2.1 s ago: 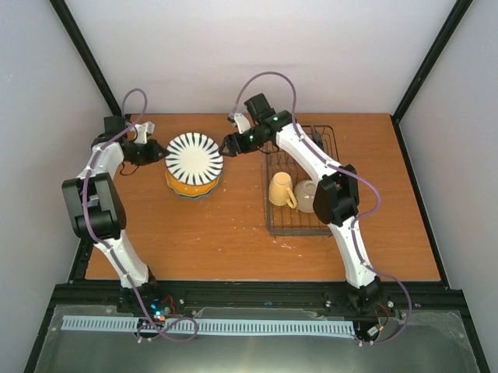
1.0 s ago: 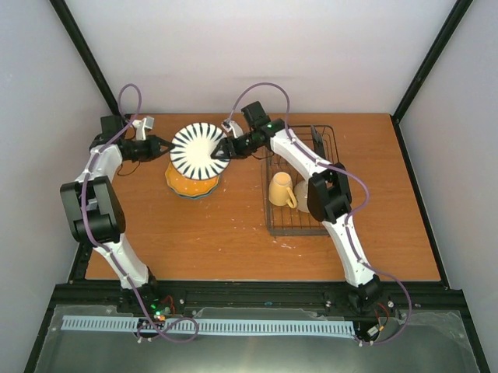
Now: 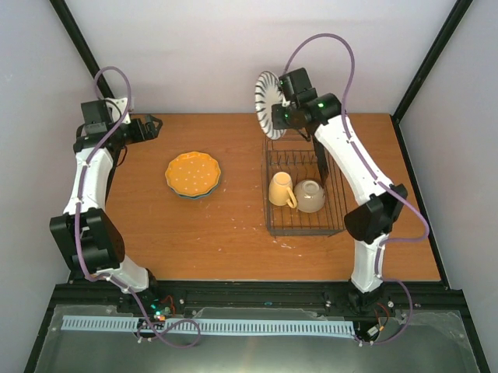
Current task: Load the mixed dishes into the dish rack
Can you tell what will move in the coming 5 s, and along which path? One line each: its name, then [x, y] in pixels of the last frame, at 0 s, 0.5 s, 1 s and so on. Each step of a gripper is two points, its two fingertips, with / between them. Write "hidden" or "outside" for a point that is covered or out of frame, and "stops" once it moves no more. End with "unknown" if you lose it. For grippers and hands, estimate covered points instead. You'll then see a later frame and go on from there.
black and white striped plate: [270, 105] [289, 144] [309, 139] [320, 143] [323, 153] [324, 164] [321, 153] [320, 144] [315, 135] [313, 130] [313, 130]
wire dish rack: [304, 181] [304, 181] [310, 180] [311, 180] [312, 180] [317, 180] [314, 168] [313, 164] [311, 157] [310, 152] [310, 152]
yellow mug: [282, 190] [282, 190] [288, 185] [288, 185] [289, 185] [295, 186] [293, 176] [292, 171] [290, 164] [289, 159] [289, 159]
beige bowl: [309, 196] [310, 196] [315, 195] [315, 195] [317, 195] [320, 209] [319, 197] [318, 189] [315, 182] [313, 176] [313, 174]
black plate: [320, 155] [321, 156] [330, 157] [332, 157] [333, 157] [333, 155] [329, 145] [327, 140] [324, 132] [322, 127] [321, 127]
robot's left gripper: [138, 128]/[162, 123] [138, 138]/[162, 132] [138, 140]/[162, 135] stops
robot's right gripper: [279, 118]/[282, 118] [297, 149]/[299, 148] [315, 145]/[317, 144] [325, 149]/[328, 148] [328, 158]/[330, 158] [329, 169]/[331, 168] [325, 157]/[327, 156] [322, 148]/[325, 147] [318, 143]/[322, 143] [315, 145]/[326, 142] [318, 127]/[331, 125]

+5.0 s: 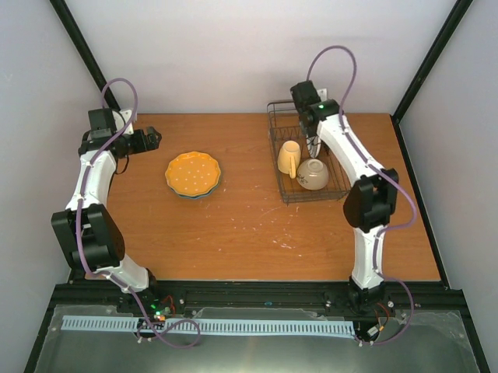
orange polka dot plate: [193, 174] [193, 174] [193, 174] [193, 174] [193, 173] [194, 174] [189, 166] [190, 149] [189, 142] [188, 143] [226, 131]
robot's left gripper: [136, 142]/[160, 136] [137, 154]/[155, 143] [152, 180]/[164, 170] [166, 179]/[177, 172] [167, 177]/[173, 174] [168, 175]/[170, 174] [164, 167]/[165, 167] [162, 150]/[163, 149] [162, 143]/[162, 143] [161, 145]/[162, 145] [144, 143]/[165, 134]
robot's right gripper: [318, 124]/[332, 122] [340, 89]/[361, 93] [329, 101]/[350, 103] [324, 101]/[345, 103] [323, 101]/[344, 102] [321, 101]/[342, 103] [281, 111]/[297, 108] [222, 140]/[235, 137] [212, 140]/[224, 139] [200, 144]/[202, 144] [230, 121]/[233, 122]

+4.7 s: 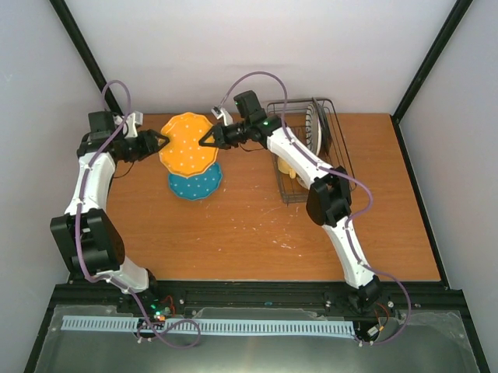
orange polka dot plate: [188, 145] [251, 122] [297, 110] [306, 121] [305, 127] [305, 129] stops
robot's left gripper: [158, 146]/[169, 140] [139, 142]/[162, 133] [139, 146]/[162, 137] [139, 148]/[163, 138] [139, 151]/[163, 142] [141, 152]/[164, 143] [140, 152]/[164, 143] [150, 161]/[171, 151] [163, 182]/[180, 171] [170, 186]/[178, 181] [177, 187]/[178, 186]
robot's right gripper: [200, 143]/[203, 144] [281, 92]/[286, 92] [301, 115]/[307, 113] [308, 117]/[313, 116] [306, 126]/[311, 124] [305, 128]/[310, 126] [303, 134]/[309, 132] [300, 135]/[315, 130] [310, 100]/[329, 97] [313, 90]/[334, 88] [311, 91]/[332, 88]

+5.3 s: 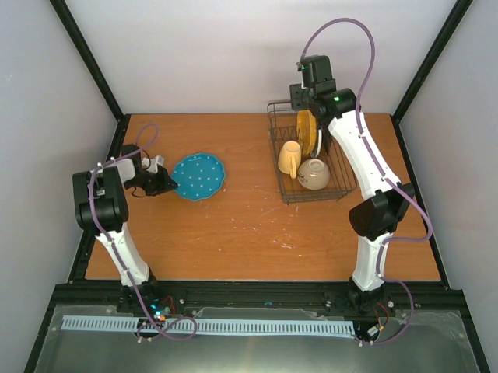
blue polka dot plate: [198, 176] [191, 142] [190, 140] [187, 142] [188, 145] [187, 142] [187, 141] [200, 136] [258, 117] [287, 110] [290, 113]
robot's left gripper: [176, 186]/[177, 186] [166, 148]/[167, 148] [167, 154]/[168, 153] [163, 155]/[165, 155] [163, 158]/[164, 157] [162, 155]/[163, 154] [162, 153]/[163, 152] [147, 150]/[168, 140] [130, 142]/[156, 131] stops
robot's right gripper: [296, 93]/[316, 90] [236, 125]/[248, 126] [216, 127]/[224, 131] [199, 141]/[208, 145] [210, 133]/[220, 136] [211, 135]/[221, 138] [200, 146]/[202, 147] [207, 143]/[210, 145] [288, 106]/[293, 106] [293, 121]/[299, 120] [297, 117]/[302, 116]

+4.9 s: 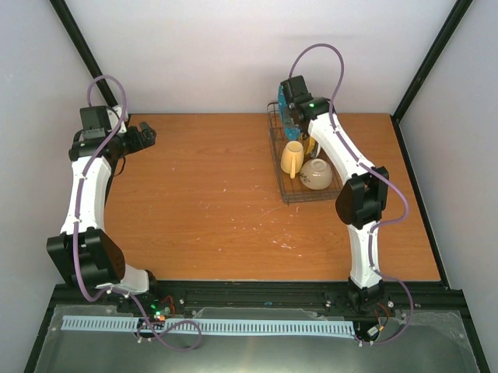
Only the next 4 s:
blue polka dot plate: [289, 112] [291, 116] [292, 118] [293, 132] [294, 140] stops
yellow mug: [292, 159] [290, 161] [289, 163] [298, 176] [307, 184] stops
beige bowl: [316, 174] [316, 174] [317, 173] [322, 174] [326, 174] stops
robot's left gripper: [129, 143]/[155, 133] [131, 146]/[157, 136] [133, 145]/[158, 135] [134, 146]/[158, 137] [133, 148]/[158, 138] [134, 149]/[159, 139] [134, 147]/[159, 138] [137, 151]/[161, 142] [141, 153]/[164, 143]
robot's right gripper: [296, 117]/[301, 116] [301, 120]/[306, 119] [297, 125]/[302, 124] [297, 141]/[302, 141] [297, 148]/[305, 147] [296, 152]/[313, 148] [310, 116]/[335, 114] [306, 172]/[307, 172] [306, 154]/[313, 154]

